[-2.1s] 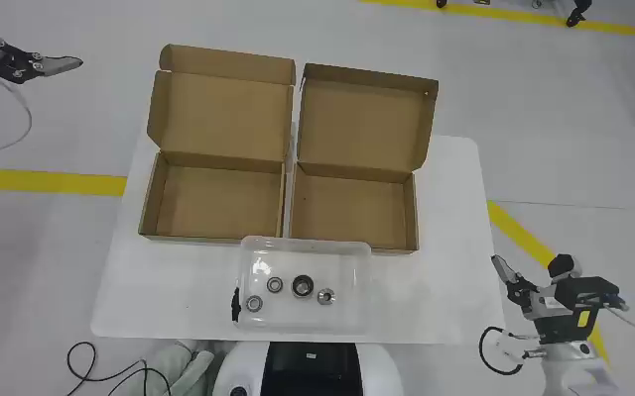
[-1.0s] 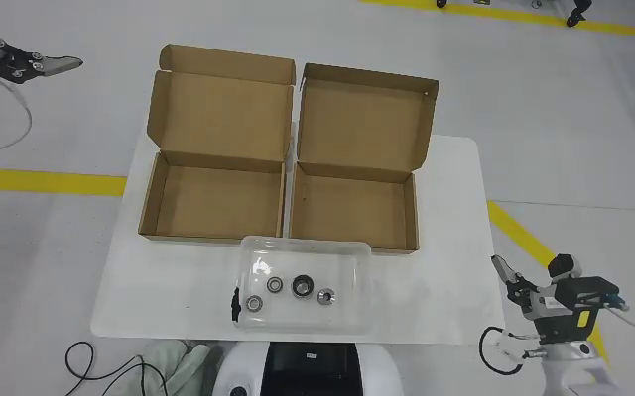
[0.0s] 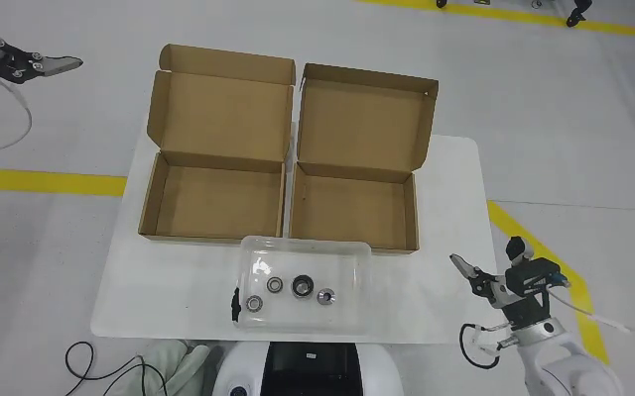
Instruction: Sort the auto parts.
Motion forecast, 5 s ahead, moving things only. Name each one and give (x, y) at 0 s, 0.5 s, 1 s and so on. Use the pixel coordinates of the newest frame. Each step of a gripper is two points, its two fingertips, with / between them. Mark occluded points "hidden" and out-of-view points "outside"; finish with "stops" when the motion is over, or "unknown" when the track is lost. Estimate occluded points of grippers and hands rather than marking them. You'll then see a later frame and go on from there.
large dark splined metal sleeve: (303, 286) (303, 286) (303, 286) (303, 286) (303, 286) (303, 286) (303, 286) (303, 286) (303, 286) (296, 276) (285, 258)
robot's right gripper: (448, 259)/(513, 237) (446, 258)/(510, 234) (377, 282)/(419, 230) (345, 295)/(370, 234) (345, 295)/(371, 235) (315, 307)/(322, 242) (300, 317)/(298, 259) (299, 322)/(294, 265) (300, 312)/(297, 270) (293, 301)/(292, 281) (282, 289)/(282, 267)

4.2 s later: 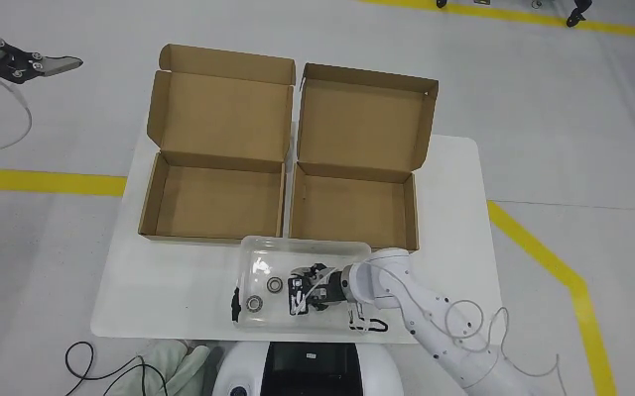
large dark splined metal sleeve: (303, 286) (292, 269) (281, 251) (272, 227) (274, 180) (281, 159) (291, 170) (303, 188) (315, 196) (322, 201) (322, 206)
robot's right gripper: (298, 303)/(296, 279) (288, 298)/(287, 278) (274, 282)/(275, 259) (267, 248)/(269, 218) (269, 204)/(275, 164) (273, 186)/(281, 139) (284, 194)/(292, 156) (293, 207)/(301, 180) (308, 213)/(315, 192) (314, 209)/(322, 191) (312, 210)/(319, 194)

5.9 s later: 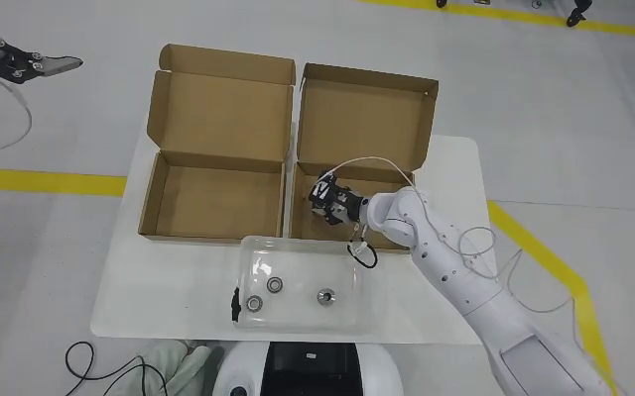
small silver splined sleeve: (326, 297) (326, 297) (326, 297) (326, 297) hidden hidden hidden hidden (312, 281) (300, 240) (300, 175)
robot's right gripper: (313, 210)/(321, 196) (307, 224)/(329, 177) (310, 254)/(329, 188) (317, 307)/(323, 235) (321, 320)/(326, 256) (325, 325)/(326, 268) (325, 325)/(324, 279) (323, 305)/(323, 296) (308, 294)/(308, 284) (295, 250)/(296, 239) (294, 188)/(297, 175)

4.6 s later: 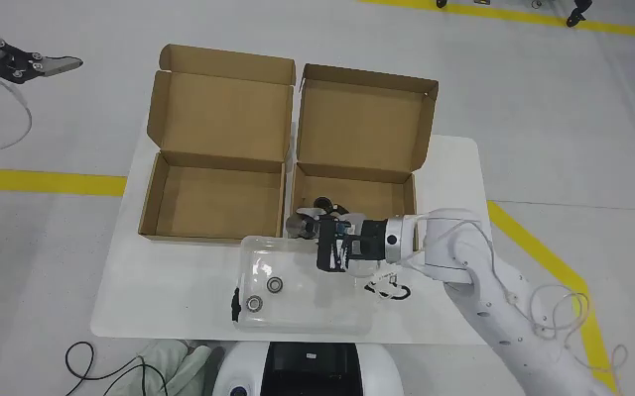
small silver splined sleeve: (301, 226) (300, 162) (288, 133) (295, 143) (307, 164) (320, 181) (334, 192) (348, 203) (347, 209) stops
robot's right gripper: (296, 237)/(297, 226) (293, 176)/(296, 162) (280, 145)/(285, 128) (277, 150)/(282, 133) (295, 181)/(298, 168) (316, 187)/(319, 177) (333, 193)/(337, 185) (342, 206)/(346, 200) (341, 212)/(344, 206) (334, 221)/(347, 201) (325, 227)/(354, 180)

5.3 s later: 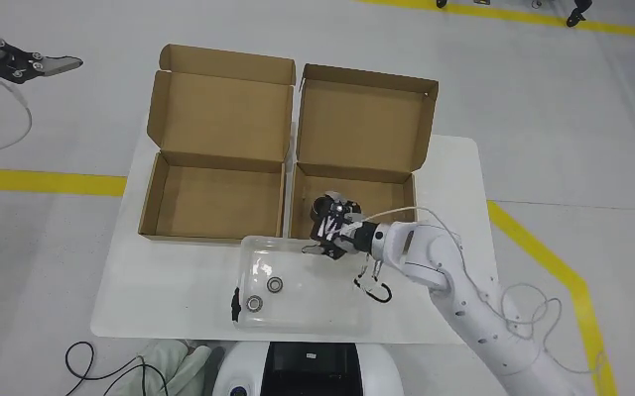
small round metal bearing: (275, 285) (275, 285) (275, 285) (275, 285) (275, 285) hidden hidden hidden hidden (260, 245) (261, 211)
robot's right gripper: (304, 254)/(328, 194) (283, 290)/(300, 223) (283, 290)/(300, 223) (283, 288)/(301, 220) (273, 316)/(279, 254) (270, 315)/(274, 261) (269, 308)/(271, 269) (270, 283)/(271, 277) (260, 277)/(261, 271) (253, 255)/(255, 248) (250, 220)/(252, 212)

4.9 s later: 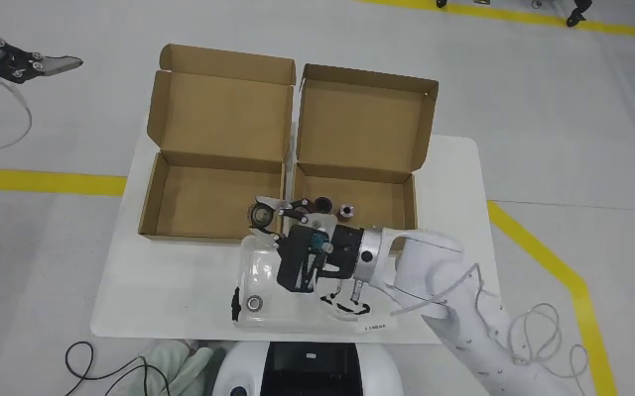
small round metal bearing: (260, 215) (266, 197) (273, 187) (269, 187) hidden hidden hidden (240, 227) stops
robot's right gripper: (251, 226)/(253, 217) (253, 203)/(256, 193) (264, 199)/(268, 189) (259, 193)/(261, 186) (243, 203)/(245, 197) (232, 211)/(233, 206) (231, 218)/(233, 212) (225, 216)/(234, 188) (212, 219)/(222, 175) (237, 285)/(242, 234) (255, 326)/(258, 270)

